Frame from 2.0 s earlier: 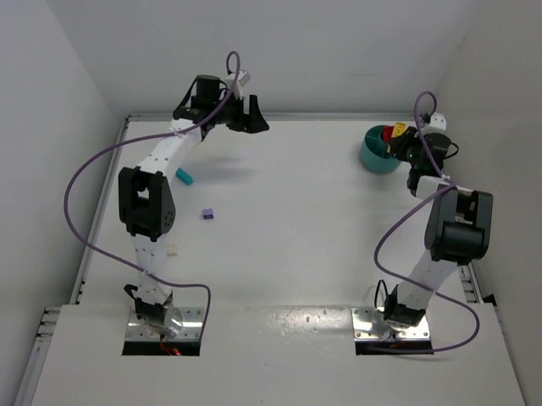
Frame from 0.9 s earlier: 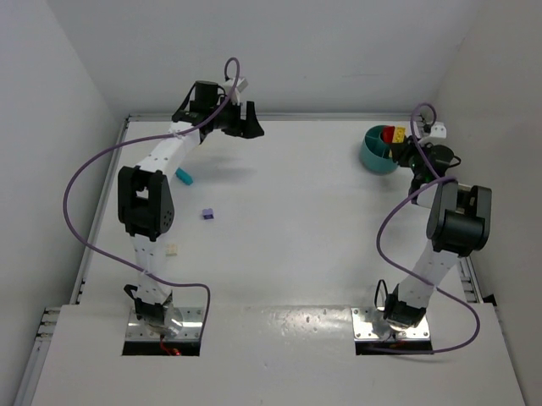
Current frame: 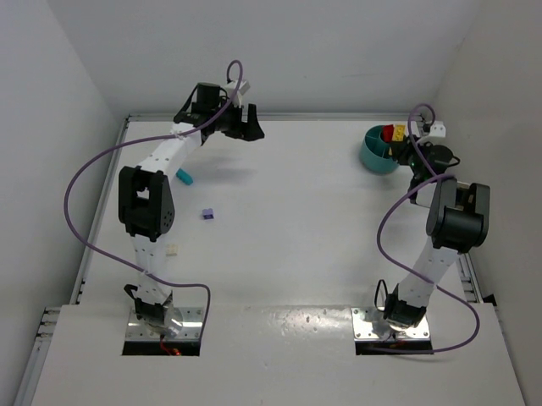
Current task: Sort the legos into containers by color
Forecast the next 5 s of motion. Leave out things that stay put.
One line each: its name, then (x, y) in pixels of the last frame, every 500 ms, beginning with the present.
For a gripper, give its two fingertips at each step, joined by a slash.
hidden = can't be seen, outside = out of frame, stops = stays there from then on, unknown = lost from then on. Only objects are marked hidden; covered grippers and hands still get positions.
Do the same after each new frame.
long yellow lego brick: (398, 135) hidden (389, 155) (389, 155) (389, 155) (389, 155) hidden hidden hidden hidden hidden
golden yellow lego brick: hidden hidden (192, 141) (192, 141) hidden hidden (199, 142) (245, 148) (282, 155) (295, 161) (302, 161)
robot's left gripper: (247, 130)/(264, 135) (246, 131)/(264, 136) (239, 132)/(258, 137) (182, 110)/(204, 120) (177, 139)/(194, 150) (183, 138)/(199, 150) (194, 144)/(199, 149) (225, 153)/(230, 158) (280, 159)/(284, 166) (291, 163)/(295, 171) (290, 161)/(295, 169)
robot's right gripper: (393, 142)/(400, 142) (386, 144)/(404, 144) (396, 141)/(414, 141) (389, 137)/(404, 135) (383, 149)/(398, 146) (383, 148)/(397, 145) (380, 147)/(394, 144) (334, 153)/(342, 154) (309, 152)/(317, 158) (297, 154)/(303, 158) (298, 159)/(299, 159)

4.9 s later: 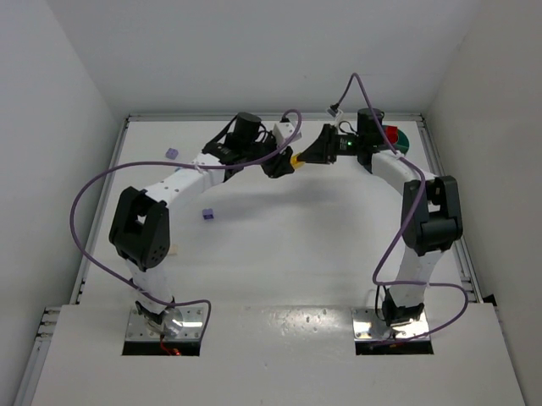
golden yellow lego brick: (296, 161) (326, 160) (385, 149) (401, 146) (402, 147) (397, 152) (395, 152) (395, 152) (395, 152) hidden hidden
teal lego brick: (184, 176) (184, 176) hidden hidden hidden hidden (184, 176) (184, 176) (184, 176) (186, 177) (224, 163)
robot's left gripper: (290, 162)/(295, 170) (278, 159)/(292, 181) (257, 149)/(277, 166) (244, 144)/(268, 157) (234, 144)/(260, 154) (218, 142)/(245, 149) (160, 133)/(183, 134) (169, 161)/(191, 158) (174, 174)/(192, 168) (182, 180)/(190, 177) (223, 163)/(227, 161)
robot's right gripper: (297, 158)/(299, 159) (328, 159)/(329, 159) (404, 144)/(405, 144) (412, 142)/(414, 142) (410, 141)/(411, 141) (392, 142)/(412, 140) (372, 128)/(390, 124) (342, 139)/(357, 132) (341, 140)/(356, 133) (329, 149)/(341, 142) (309, 147)/(313, 146)

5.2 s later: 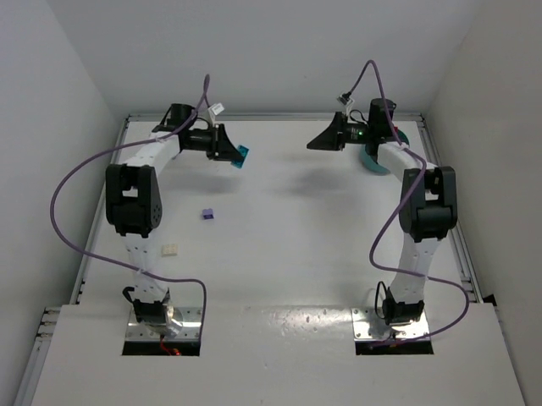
teal lego brick: (240, 156) (277, 165) (287, 164) (287, 163) (292, 164) (318, 161) (360, 153) (400, 143) (422, 133) (404, 129) (403, 136)
robot's left gripper: (242, 159)/(244, 159) (281, 167)/(282, 169) (289, 165)/(290, 167) (289, 164)/(290, 166) (284, 160)/(293, 171) (250, 148)/(272, 159) (226, 144)/(250, 153) (220, 134)/(246, 142) (218, 135)/(244, 142) (213, 134)/(239, 141) (207, 137)/(234, 143)
robot's right gripper: (307, 146)/(309, 146) (294, 152)/(292, 154) (290, 152)/(288, 152) (290, 158)/(288, 158) (292, 158)/(291, 158) (324, 155)/(324, 157) (396, 131)/(401, 131) (424, 138)/(430, 139) (423, 124)/(429, 125) (405, 122)/(411, 123) (401, 123)/(412, 124)

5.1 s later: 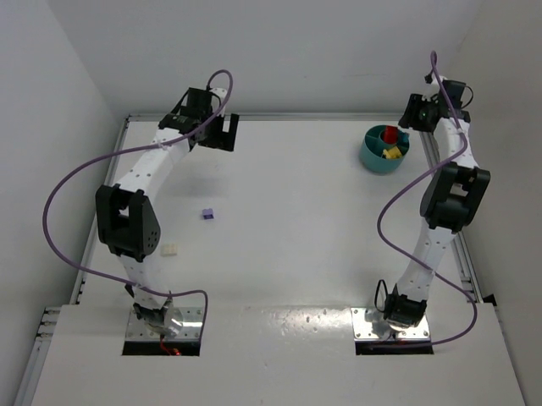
cream lego brick: (169, 250) (169, 250) (169, 250) hidden hidden (211, 175) (258, 173) (273, 168) (277, 167) (295, 151) (331, 129)
robot's left gripper: (205, 139)/(232, 145) (158, 181)/(186, 186) (164, 234)/(176, 256) (166, 239)/(173, 259) (167, 242)/(169, 250) (197, 177)/(202, 184) (260, 171)/(264, 178) (269, 165)/(273, 172) (274, 164)/(278, 171) (265, 156)/(278, 171) (253, 152)/(275, 167)
robot's right gripper: (400, 123)/(413, 125) (393, 126)/(409, 127) (370, 134)/(384, 133) (362, 139)/(376, 136) (348, 149)/(359, 147) (323, 148)/(328, 153) (276, 153)/(281, 156) (272, 160)/(278, 162) (268, 164)/(272, 164) (279, 161)/(282, 161) (346, 109)/(352, 108)

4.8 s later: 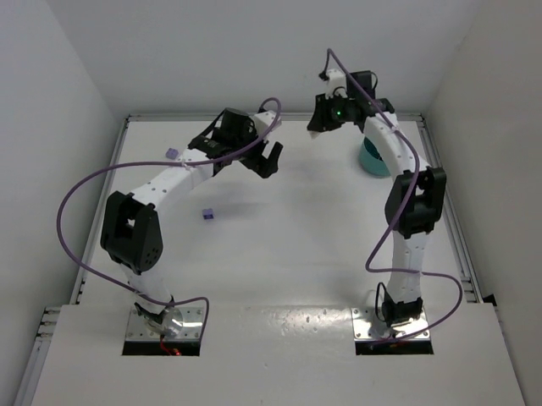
cream lego brick: (314, 133) (352, 125) (371, 124) (377, 125) (378, 135) hidden hidden hidden hidden hidden hidden
robot's left gripper: (257, 152)/(277, 169) (252, 157)/(274, 171) (251, 158)/(273, 172) (251, 158)/(274, 171) (252, 158)/(274, 172) (221, 158)/(245, 168) (163, 159)/(189, 164) (164, 167)/(186, 170) (167, 157)/(188, 161) (167, 155)/(185, 159) (169, 153)/(185, 157)
robot's right gripper: (310, 127)/(315, 126) (363, 109)/(369, 108) (367, 118)/(373, 116) (374, 119)/(380, 117) (371, 121)/(384, 117) (355, 120)/(369, 115) (314, 128)/(331, 120) (315, 130)/(333, 122) (314, 130)/(335, 121) (315, 130)/(336, 121) (310, 134)/(332, 125)

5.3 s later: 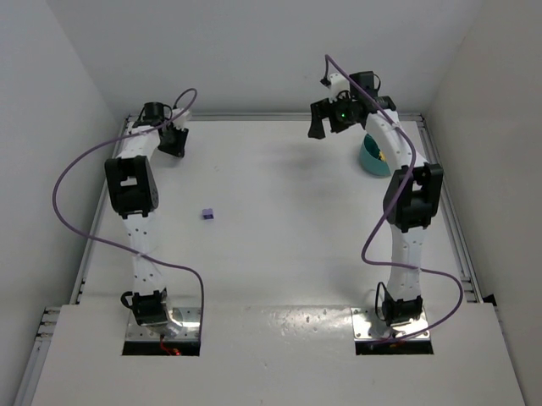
lavender lego brick: hidden (209, 161) (276, 165) (289, 164) (294, 158) (295, 156) (321, 155) (366, 142) (373, 140) stops
robot's left gripper: (175, 154)/(183, 157) (206, 163)/(212, 164) (270, 165)/(276, 168) (287, 164)/(292, 169) (290, 156)/(295, 162) (290, 153)/(296, 159) (275, 151)/(294, 167) (254, 147)/(276, 159) (246, 150)/(269, 161) stops
robot's right gripper: (309, 135)/(331, 126) (298, 153)/(313, 152) (291, 148)/(296, 155) (291, 151)/(295, 159) (292, 153)/(294, 158) (292, 152)/(292, 154) (314, 152)/(315, 155) (368, 147)/(374, 146) (374, 136)/(380, 135) (368, 137)/(373, 135) (373, 134)/(378, 132)

